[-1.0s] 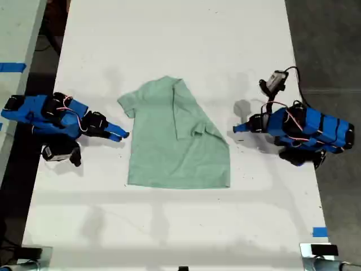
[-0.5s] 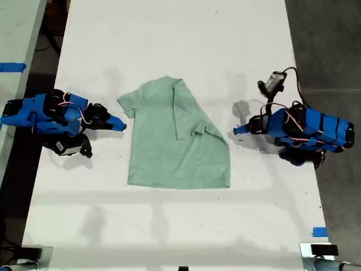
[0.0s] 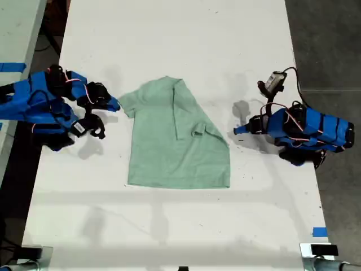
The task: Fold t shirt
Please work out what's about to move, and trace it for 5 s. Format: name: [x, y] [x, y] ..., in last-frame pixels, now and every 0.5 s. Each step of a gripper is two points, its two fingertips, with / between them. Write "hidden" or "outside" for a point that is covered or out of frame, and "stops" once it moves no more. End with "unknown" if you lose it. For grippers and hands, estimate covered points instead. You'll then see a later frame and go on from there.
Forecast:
robot's left gripper: [121, 105]/[122, 105] [119, 93]/[127, 91] [126, 99]/[128, 99] [139, 93]/[139, 93] [167, 113]/[167, 113] [171, 118]/[178, 120] [138, 85]/[139, 84] [127, 114]/[127, 114] stops

